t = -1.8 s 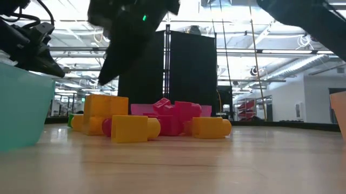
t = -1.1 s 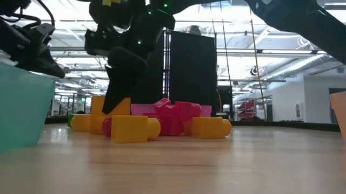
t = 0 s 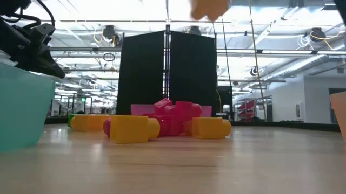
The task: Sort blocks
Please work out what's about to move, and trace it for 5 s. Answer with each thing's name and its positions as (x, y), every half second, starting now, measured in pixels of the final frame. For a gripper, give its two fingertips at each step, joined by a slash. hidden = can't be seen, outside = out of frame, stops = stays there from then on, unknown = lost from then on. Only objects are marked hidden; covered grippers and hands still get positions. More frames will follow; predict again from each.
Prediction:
small yellow-orange block: (211, 128) (211, 128) (211, 128) (211, 128) (211, 128) (211, 128) (211, 128) (211, 128) (211, 128) (211, 128) (224, 129)
long green block: (86, 121) (86, 121) (86, 121) (86, 121) (86, 121) (86, 121) (86, 121) (86, 121) (86, 121) hidden (131, 121)
wide pink block: (161, 124) (161, 124) (161, 124) (161, 124) (161, 124) (161, 124) (161, 124) (161, 124) (161, 124) (161, 124) (174, 125)
long pink block: (187, 112) (187, 112) (187, 112) (187, 112) (187, 112) (187, 112) (187, 112) (187, 112) (187, 112) (187, 112) (198, 112)
pink block: (164, 108) (164, 108) (164, 108) (164, 108) (164, 108) (164, 108) (164, 108) (164, 108) (164, 108) (164, 108) (172, 109)
orange block: (197, 127) (197, 127) (197, 127) (197, 127) (197, 127) (197, 127) (197, 127) (197, 127) (197, 127) (197, 127) (209, 127)
robot's left gripper: (63, 75)/(63, 75) (63, 75)/(63, 75) (63, 75)/(63, 75) (63, 75)/(64, 75) (75, 69)/(75, 69) (77, 75)/(77, 75) (75, 82)/(75, 82) (84, 98)/(84, 98) (82, 114)/(82, 114) (97, 123)/(97, 123) (128, 117)/(128, 117)
robot's right gripper: outside/(198, 5) outside outside outside outside outside outside outside outside outside outside

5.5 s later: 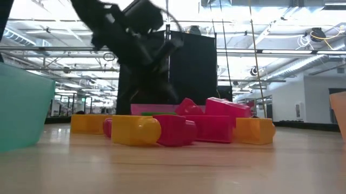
small green block: hidden hidden hidden hidden hidden hidden hidden (205, 74) (123, 13) hidden hidden
robot's left gripper: (174, 102)/(174, 102) (162, 36)/(162, 36) (108, 33)/(108, 33) (101, 34)/(102, 33) (98, 27)/(99, 25) (87, 30)/(89, 28) (87, 31)/(88, 28) (81, 27)/(83, 25) (80, 24)/(81, 22) stops
robot's right gripper: outside (262, 8)/(269, 20) (225, 56)/(239, 59) (220, 99)/(236, 102) (216, 112)/(231, 115) (216, 137)/(231, 137) (218, 131)/(226, 131) (203, 82)/(211, 85) (113, 18)/(121, 31) outside outside

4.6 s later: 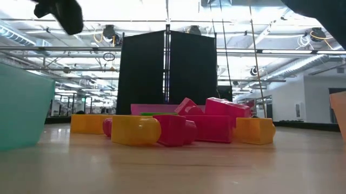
small yellow-orange block: (255, 131) (255, 131) (255, 131) (255, 131) (255, 131) (256, 131) (256, 131) (256, 131) (256, 132) (260, 132) (263, 132)
long pink block: (227, 112) (227, 112) (227, 112) (227, 112) (227, 113) (225, 126) (224, 129) (224, 129) (225, 129) (228, 130) (230, 130)
pink block: (190, 110) (190, 110) (190, 110) (190, 110) (191, 113) (192, 121) (192, 122) stops
orange block: (238, 129) (238, 129) (238, 129) (238, 129) (238, 129) (240, 129) (240, 129) (240, 129) (241, 129) (243, 129) (246, 129)
robot's left gripper: (79, 24)/(81, 22) (79, 24)/(81, 22) (79, 24)/(80, 22) (77, 25)/(78, 23) (74, 28)/(75, 26) (74, 28)/(75, 26) (73, 28)/(74, 27) (70, 30)/(71, 29) stops
robot's right gripper: outside outside outside/(99, 15) (181, 72)/(177, 82) (185, 114)/(182, 111) (185, 102)/(185, 102) (185, 80)/(182, 82) (199, 113)/(185, 108) (188, 119)/(176, 113) (209, 138)/(195, 131) (205, 136)/(200, 133)

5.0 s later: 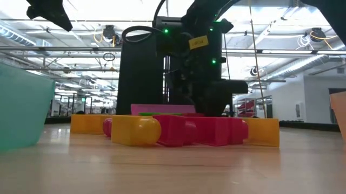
long green block: (162, 122) (163, 122) (164, 122) (165, 122) (165, 122) (165, 122) (165, 122) (162, 116) (136, 75) (61, 0) (4, 0)
pink block: (195, 122) (186, 103) (177, 83) hidden hidden hidden hidden hidden hidden hidden hidden
robot's right gripper: (205, 136)/(200, 133) (190, 106)/(186, 105) (167, 77)/(169, 77) (177, 91)/(179, 92) (170, 87)/(176, 91) (152, 78)/(147, 81) (169, 109)/(161, 109) (170, 130)/(166, 128) (147, 88)/(146, 89) outside outside

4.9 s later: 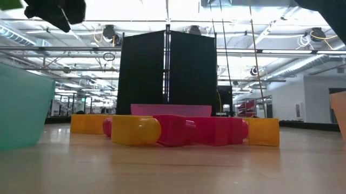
wide orange block: (93, 124) (93, 124) (93, 124) (94, 123) (96, 122) (127, 89) (158, 55) (177, 34) hidden hidden hidden
robot's right gripper: outside outside (13, 4)/(39, 24) (71, 84)/(88, 89) (86, 127)/(103, 125) (108, 129)/(113, 128) (123, 83)/(123, 83) (202, 12)/(202, 12) outside outside outside

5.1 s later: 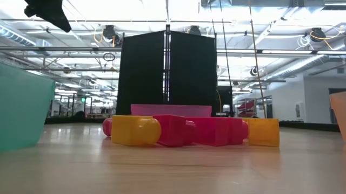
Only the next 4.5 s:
orange block: (246, 129) (246, 129) (246, 129) (243, 127) (235, 121) (248, 94) (287, 29) hidden hidden hidden
robot's right gripper: outside (294, 36)/(296, 52) (232, 80)/(238, 89) (236, 135)/(241, 131) (243, 152)/(248, 148) (229, 131)/(232, 131) (301, 59)/(296, 63) outside outside outside

